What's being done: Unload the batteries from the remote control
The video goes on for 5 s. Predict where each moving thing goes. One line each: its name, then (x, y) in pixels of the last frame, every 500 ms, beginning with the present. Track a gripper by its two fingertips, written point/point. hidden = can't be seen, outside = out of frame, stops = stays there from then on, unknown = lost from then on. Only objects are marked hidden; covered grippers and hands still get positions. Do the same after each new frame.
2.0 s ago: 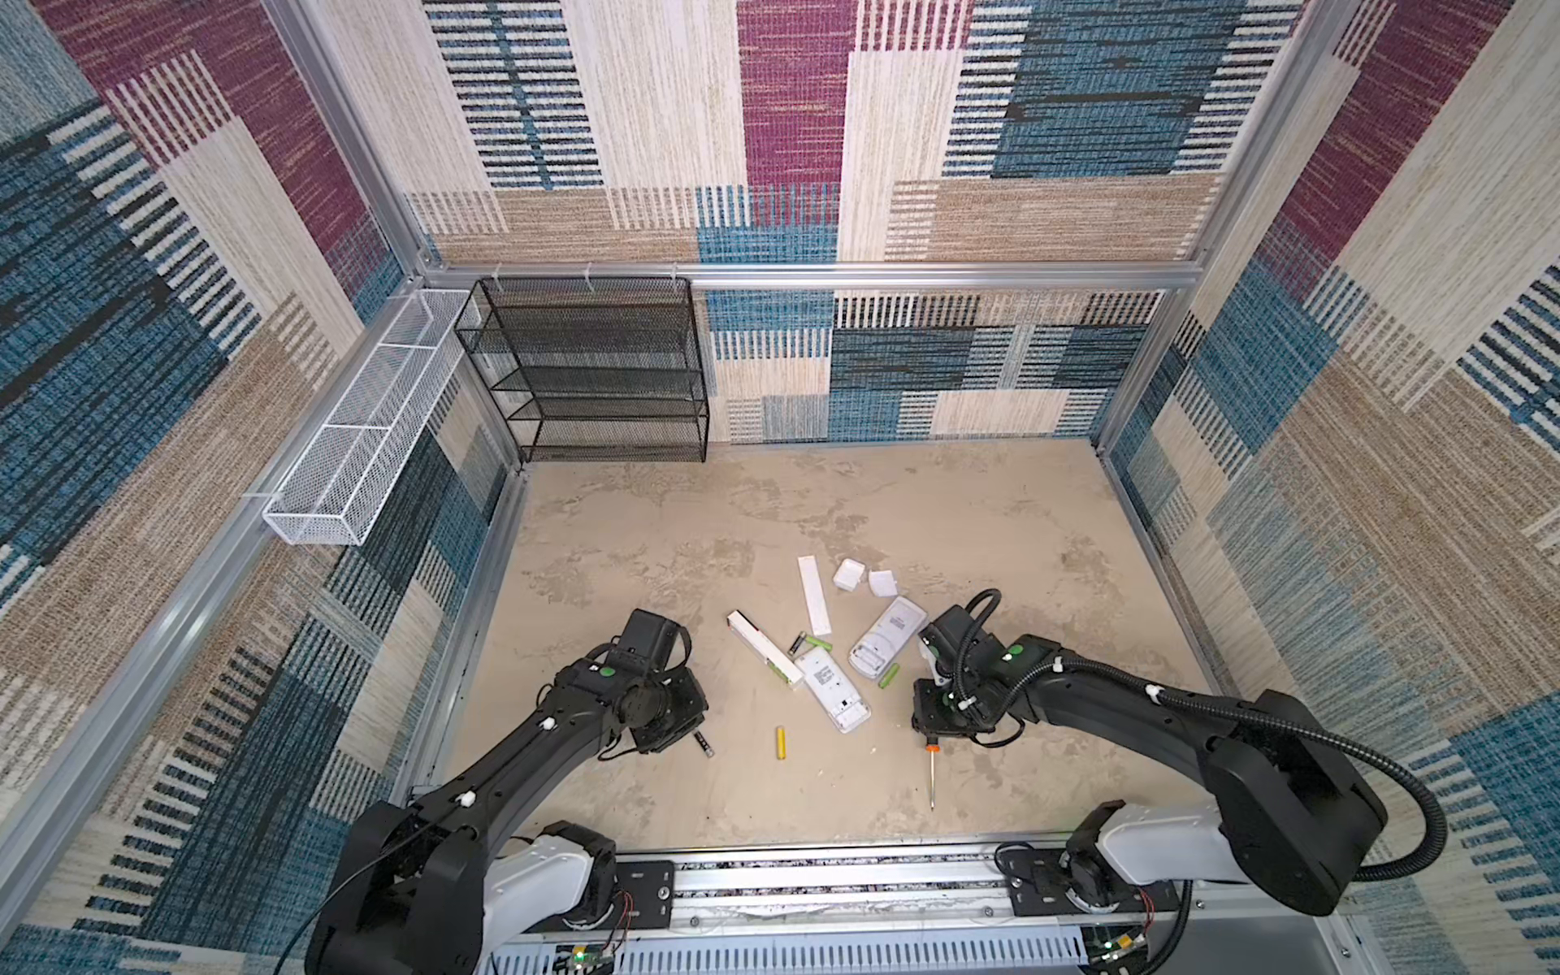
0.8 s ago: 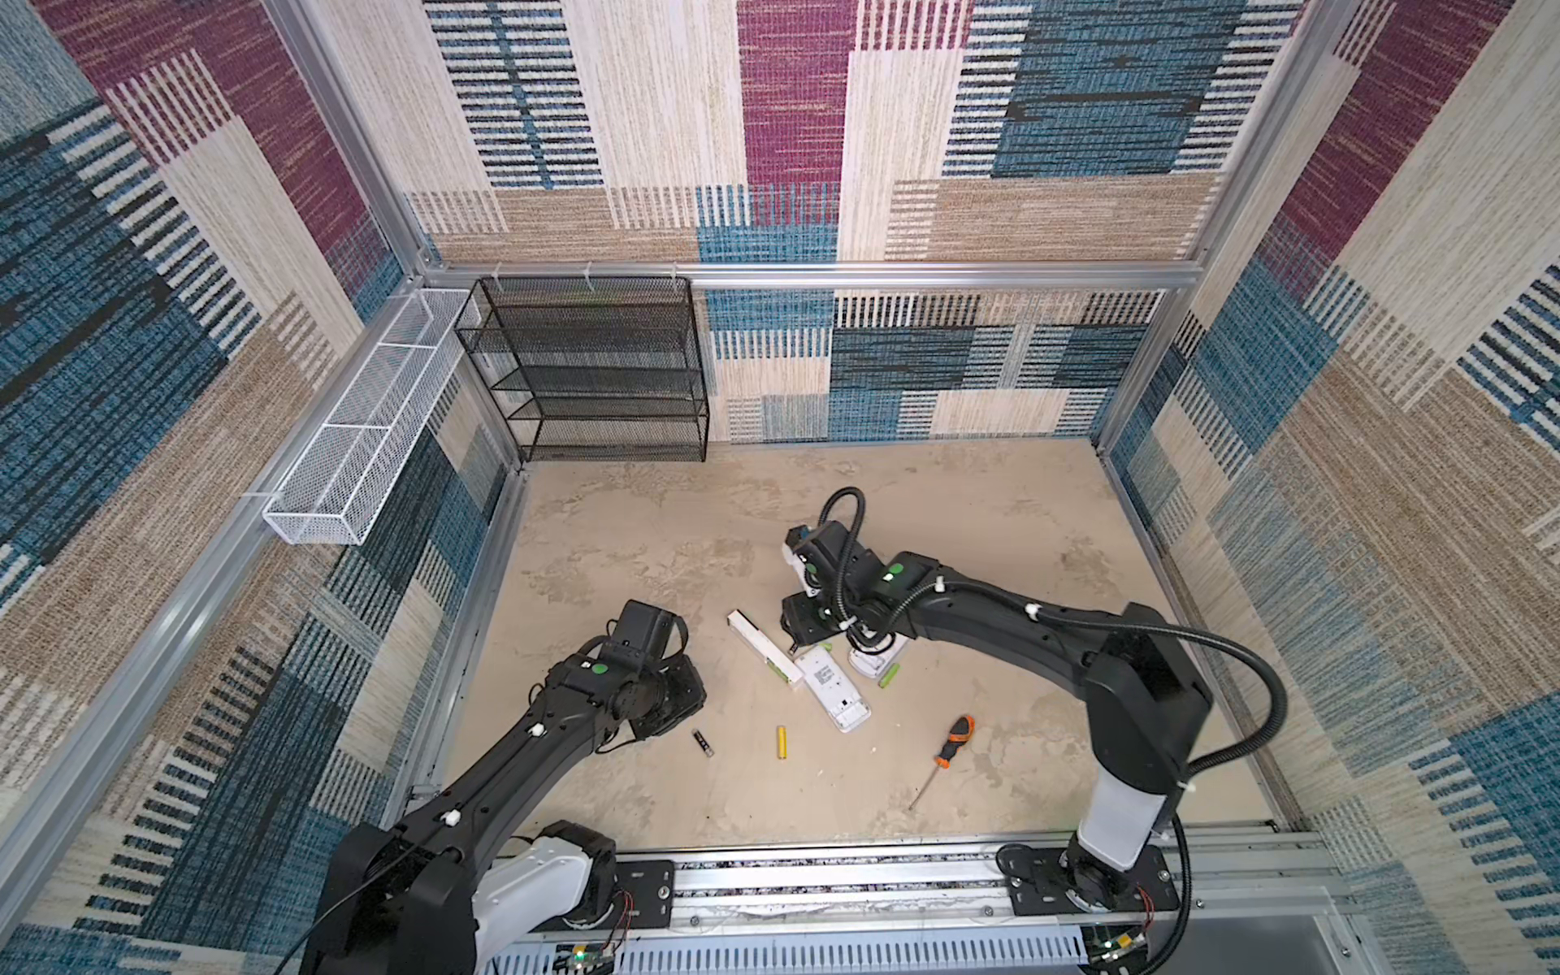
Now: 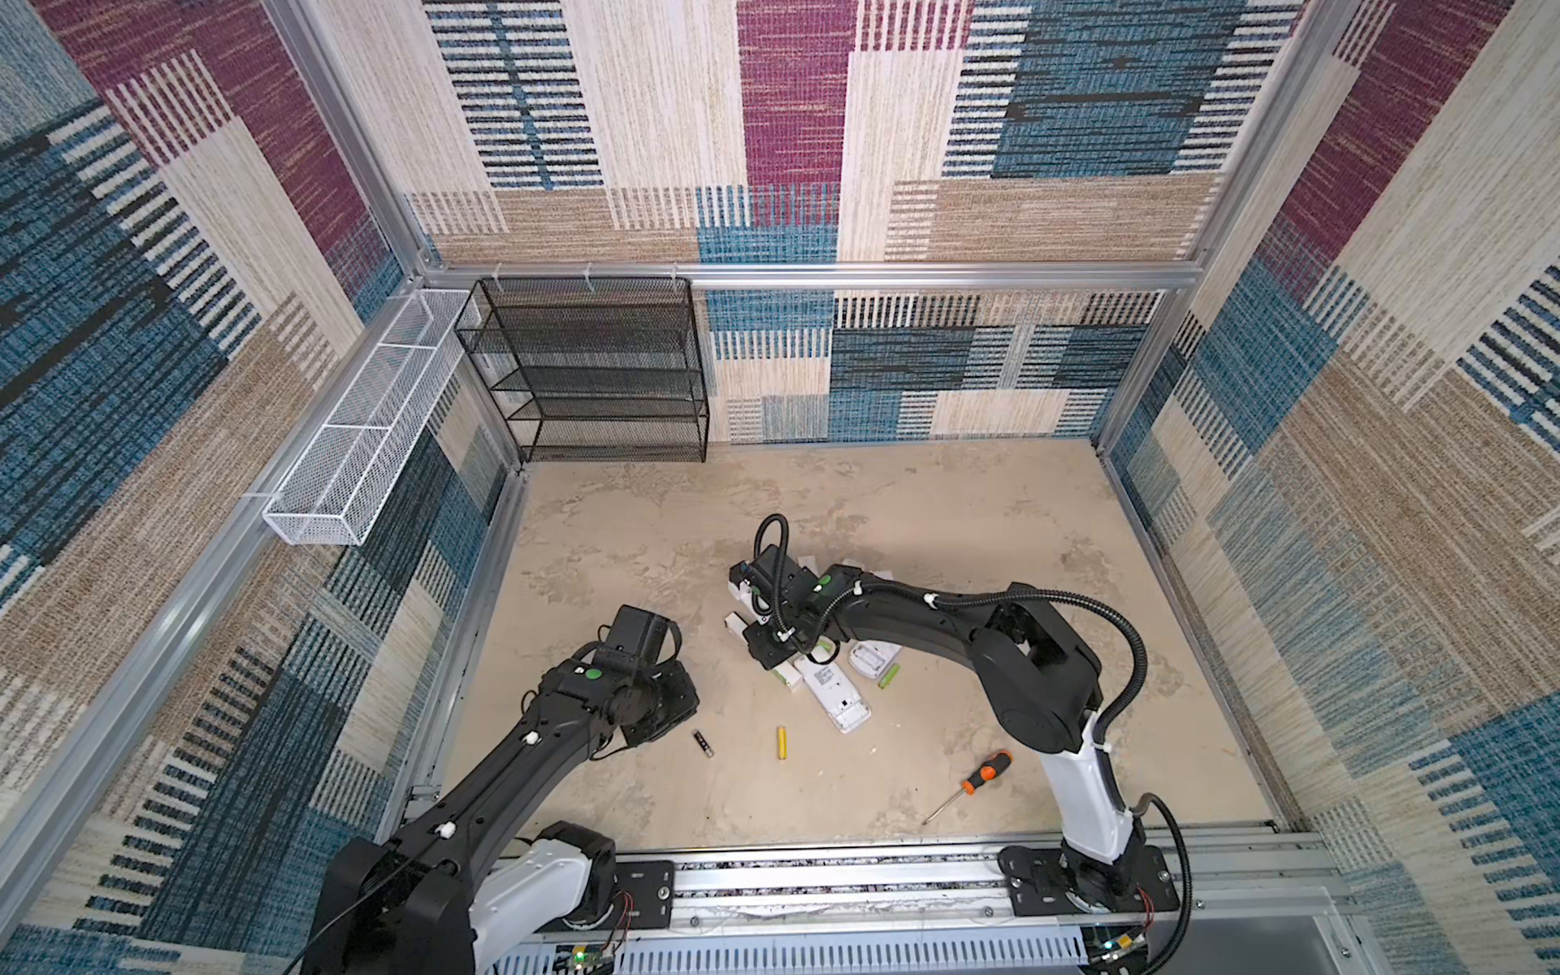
orange and black screwdriver: (968, 787) (983, 806) (999, 825) (1009, 836) (1009, 836) hidden (1009, 836) (1009, 836) hidden hidden hidden
slim white remote control: (763, 651) (733, 673) stops
green battery: (778, 673) (746, 694) (735, 702) (736, 702) hidden (736, 702) stops
robot's left gripper: (681, 712)/(695, 703) (678, 713)/(692, 704) (674, 717)/(688, 708) (688, 701)/(700, 694) (833, 696)/(848, 708) (1000, 817)/(1004, 853) (975, 827)/(974, 868) (997, 822)/(996, 852) (996, 822)/(996, 837) (942, 746)/(945, 759) (881, 659)/(889, 670)
robot's right gripper: (752, 653)/(767, 642) (729, 666)/(740, 661) (722, 680)/(735, 680) (733, 652)/(758, 649) (841, 613)/(868, 615) (921, 607)/(950, 614) (936, 609)/(966, 616) (941, 602)/(971, 608) (942, 595)/(973, 602) (941, 578)/(971, 585) (931, 539)/(955, 548)

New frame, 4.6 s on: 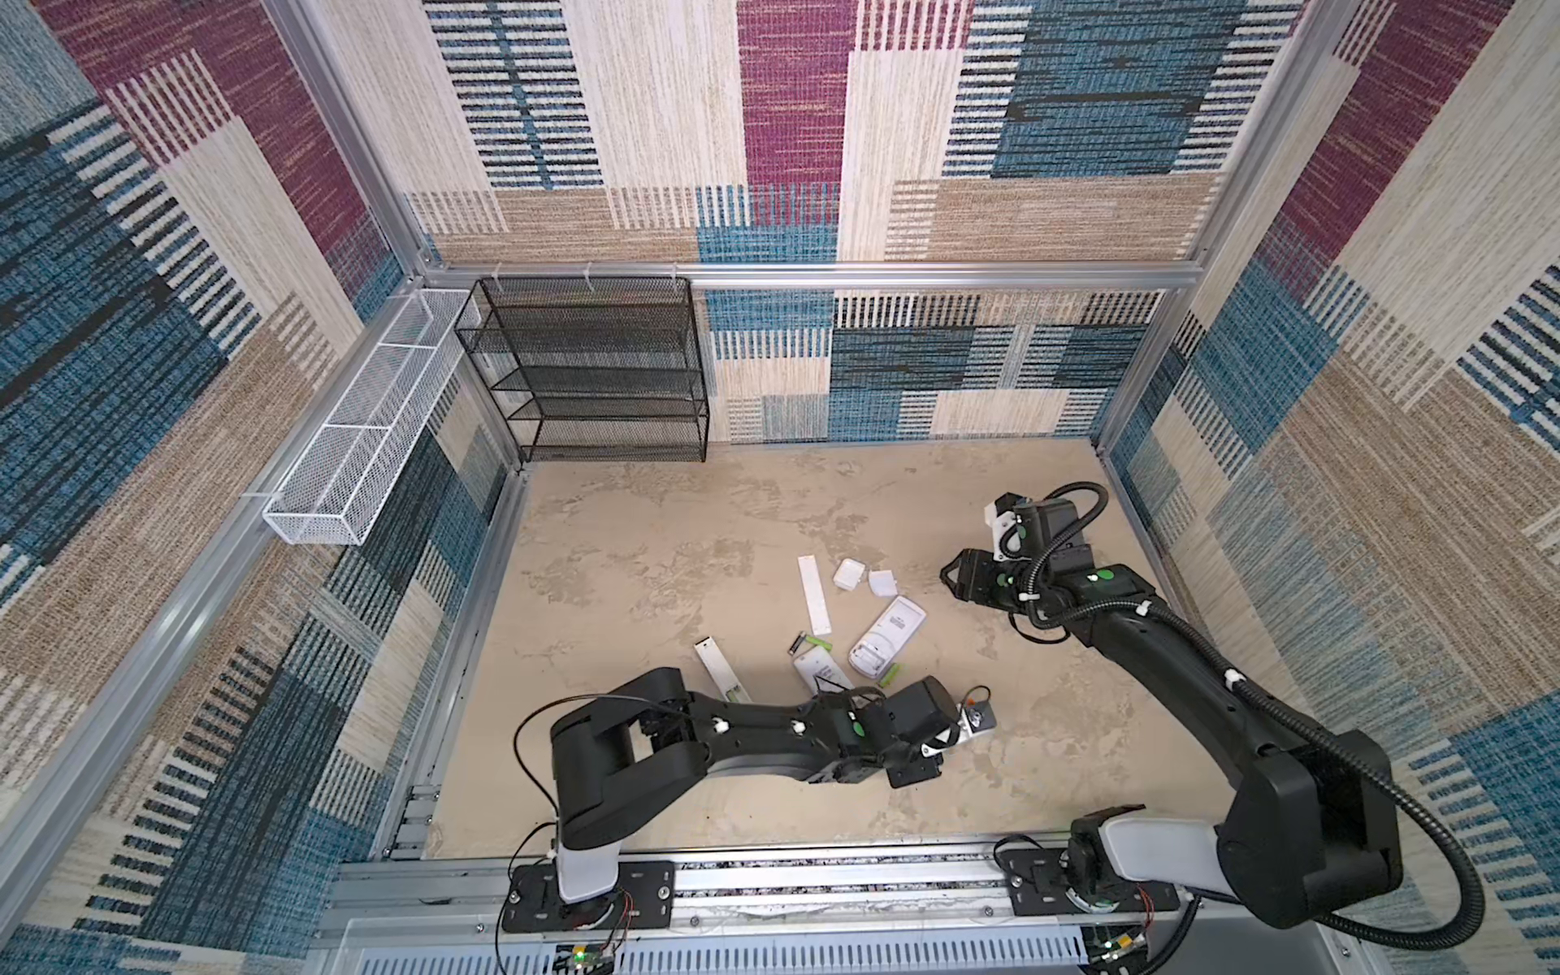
orange and black screwdriver: hidden hidden (863, 604) (862, 604) (857, 595) (850, 573) (848, 568) (832, 582) (813, 600) (793, 618) (773, 636)
robot's left gripper: (930, 729)/(934, 742) (872, 645)/(881, 655) (859, 613)/(868, 622) (855, 610)/(864, 619) (825, 603)/(857, 628) (818, 620)/(838, 632) (850, 625)/(851, 626) (822, 609)/(823, 609) (802, 621)/(804, 622) (793, 622)/(797, 624) (704, 632)/(763, 647)
robot's right gripper: (942, 573)/(972, 580) (921, 540)/(942, 550) (869, 563)/(885, 571) (841, 583)/(851, 589) (841, 579)/(847, 582) (829, 557)/(832, 554) (829, 558)/(830, 555) (829, 547)/(840, 546) (802, 552)/(816, 554) (794, 558)/(800, 560) (797, 545)/(807, 545)

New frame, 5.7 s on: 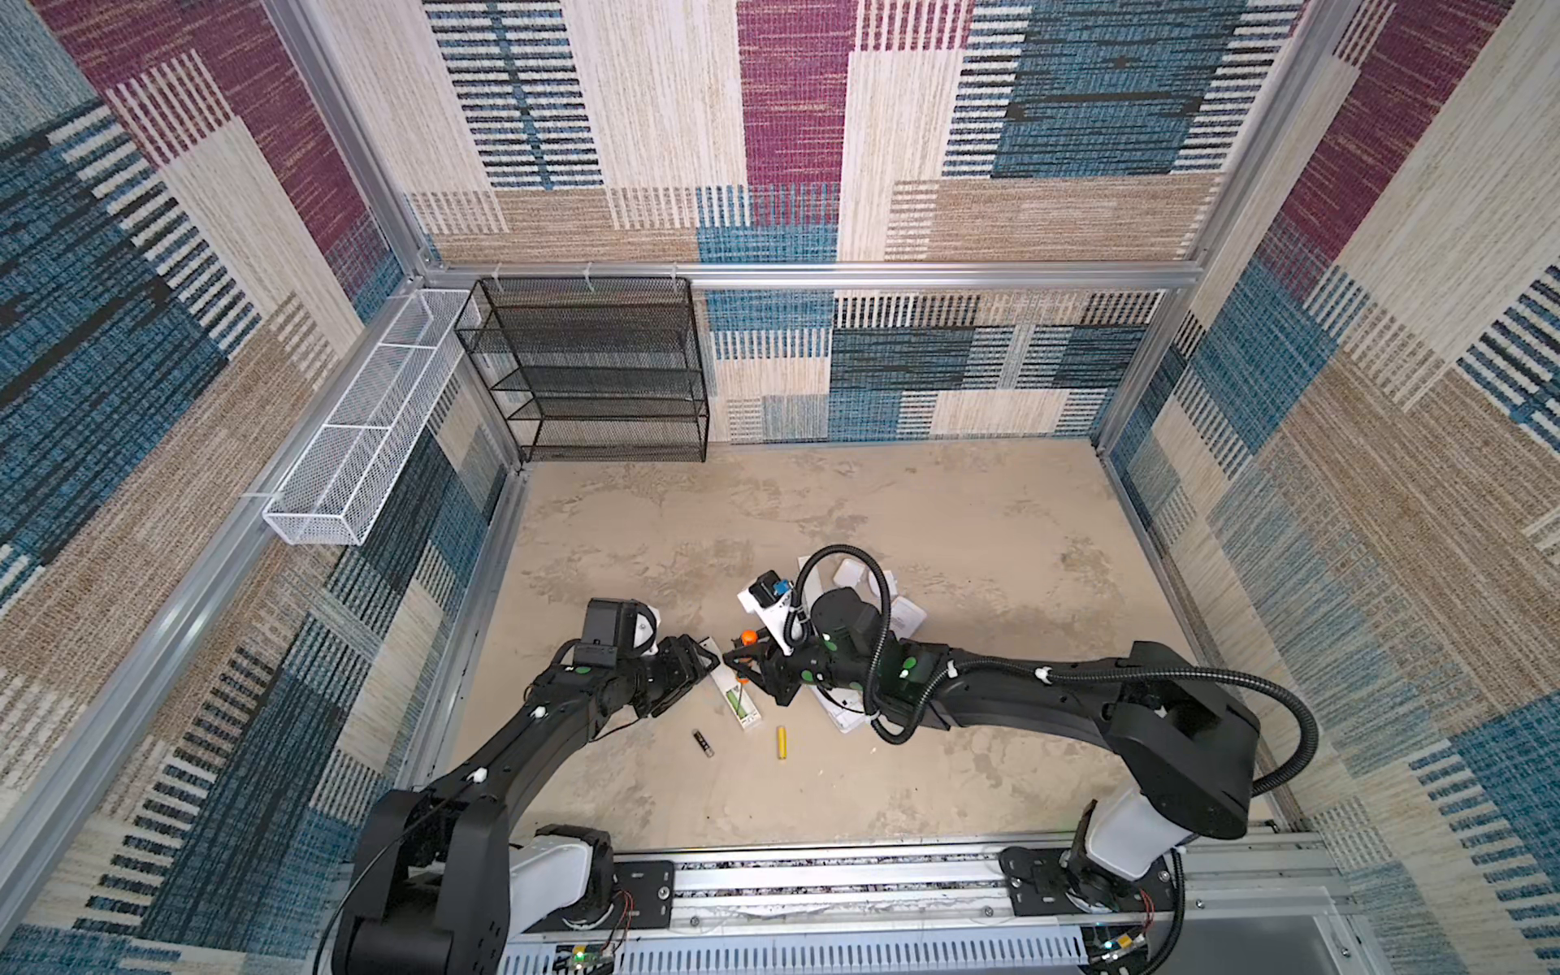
slim white remote control: (726, 682) (726, 682) (726, 682) (726, 682) hidden hidden hidden hidden hidden hidden (761, 685)
green battery: (736, 702) hidden hidden hidden hidden hidden hidden hidden hidden hidden (768, 704)
robot's left gripper: (692, 682)/(717, 660) (700, 680)/(721, 661) (704, 682)/(723, 665) (712, 681)/(728, 667) (737, 677)/(751, 666) (744, 675)/(758, 665) stops
robot's right gripper: (725, 657)/(735, 646) (720, 661)/(729, 648) (714, 670)/(723, 656) (702, 686)/(709, 670) (696, 698)/(702, 680) (700, 693)/(706, 675) (710, 691)/(718, 673) (715, 689)/(723, 672) (721, 677)/(728, 660) (726, 675)/(734, 657) (749, 663)/(758, 647)

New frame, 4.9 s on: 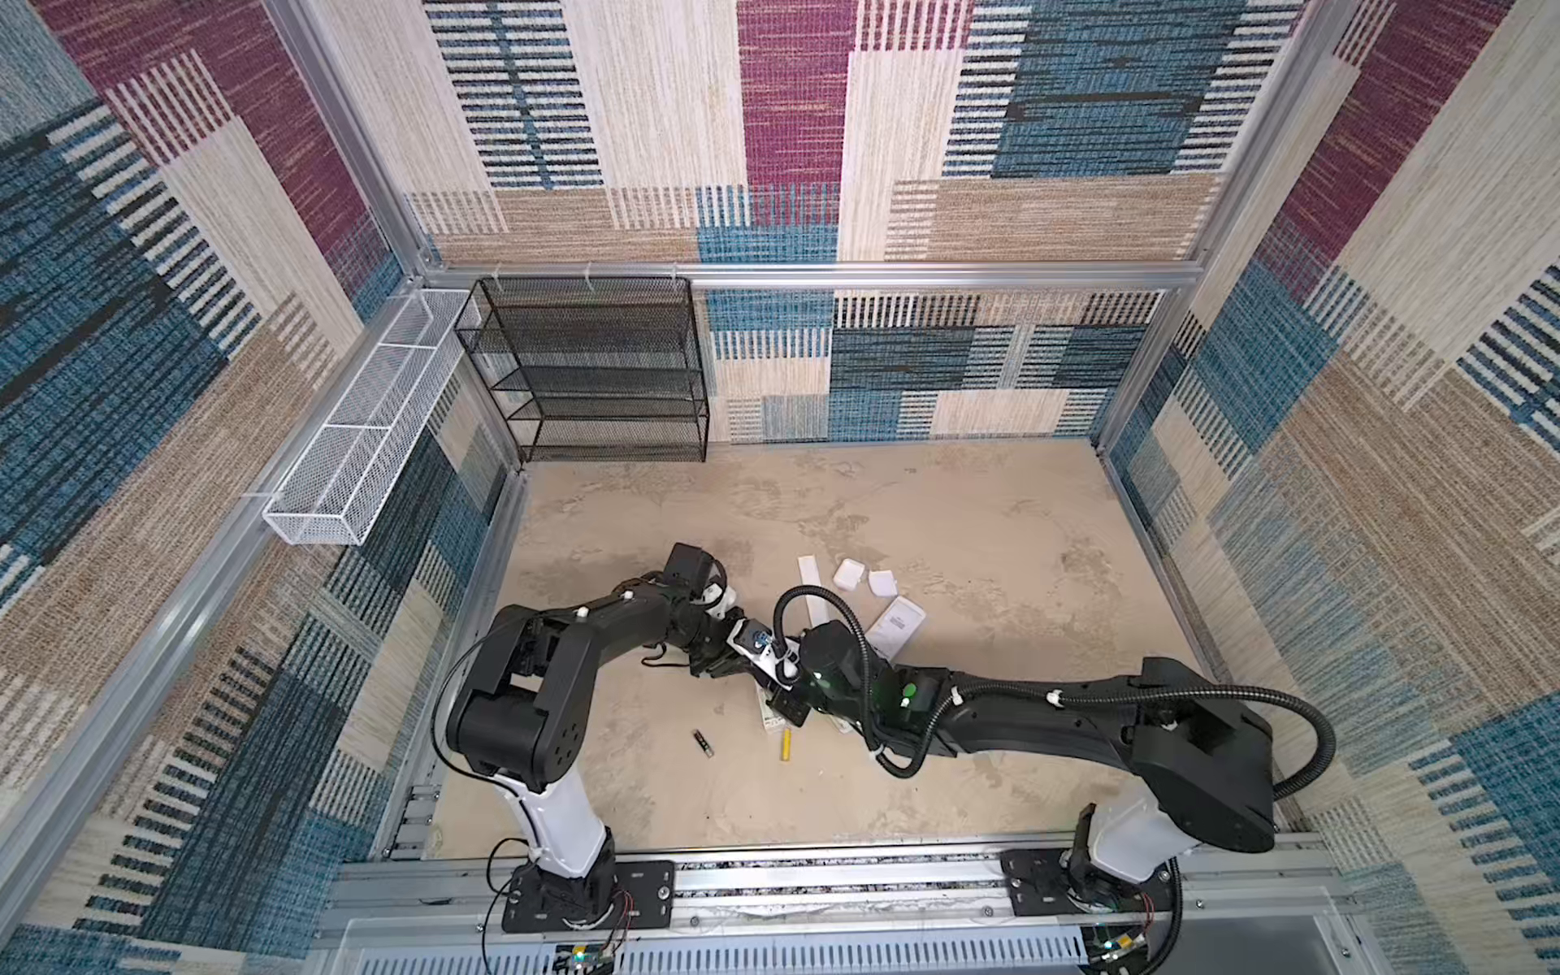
orange and black screwdriver: hidden hidden hidden hidden hidden hidden hidden (849, 648) (938, 649) (968, 688) (970, 682)
green battery: (768, 704) (770, 704) hidden hidden hidden hidden hidden (814, 719) stops
robot's left gripper: (751, 674)/(766, 665) (751, 674)/(766, 665) (751, 675)/(766, 666) (752, 675)/(767, 667) (753, 675)/(768, 667) (753, 676)/(769, 667) (755, 676)/(770, 668) (748, 673)/(767, 664) (707, 680)/(762, 660) (665, 651)/(728, 640) (605, 656)/(673, 646)
robot's right gripper: (747, 666)/(756, 650) (745, 671)/(754, 655) (727, 687)/(734, 670) (734, 677)/(741, 660) (743, 677)/(751, 660) (762, 685)/(770, 668) (772, 682)/(780, 665) (838, 622)/(852, 612) (944, 634)/(960, 634) (951, 660)/(977, 663) (951, 624)/(994, 629)

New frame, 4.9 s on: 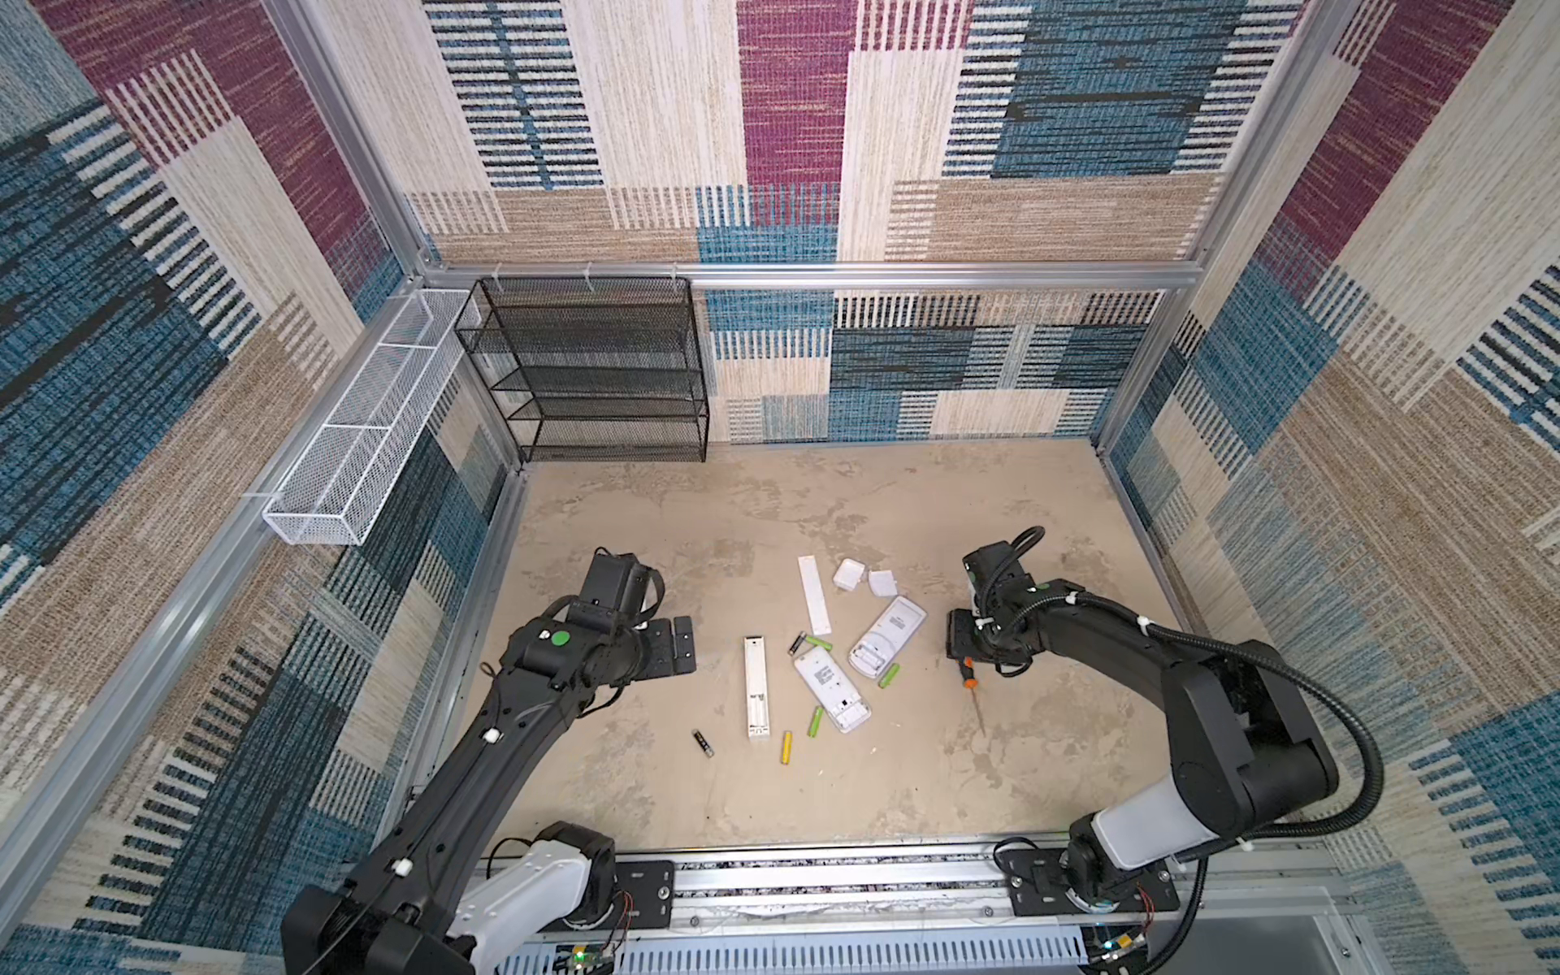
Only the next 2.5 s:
robot's left gripper: (621, 655)/(687, 645) (568, 634)/(636, 631) (570, 625)/(632, 619) (593, 572)/(652, 572) stops
robot's right gripper: (949, 643)/(987, 647) (1002, 580)/(1069, 594) (1013, 572)/(1079, 582) (1012, 546)/(1078, 553) (1016, 577)/(1081, 585) (1019, 567)/(1083, 575)

